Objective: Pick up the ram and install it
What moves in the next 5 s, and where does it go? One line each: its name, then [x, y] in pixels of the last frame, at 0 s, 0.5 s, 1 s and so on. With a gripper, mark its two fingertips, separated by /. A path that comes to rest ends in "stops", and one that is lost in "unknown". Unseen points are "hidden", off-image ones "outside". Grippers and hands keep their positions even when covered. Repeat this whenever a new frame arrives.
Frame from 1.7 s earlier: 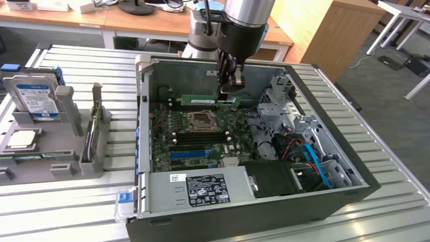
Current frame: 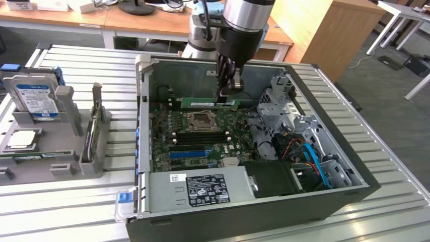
green RAM stick: [210, 104] [210, 105] [210, 106] [210, 107] [209, 108] [209, 109] [209, 110] stops
black robot gripper: [222, 104]/[222, 101] [221, 105]/[221, 102] [221, 106]/[221, 103] [221, 107]/[221, 104] [220, 108]/[220, 105] [220, 109]/[220, 106] [220, 110]/[220, 107] [220, 110]/[220, 108] stops

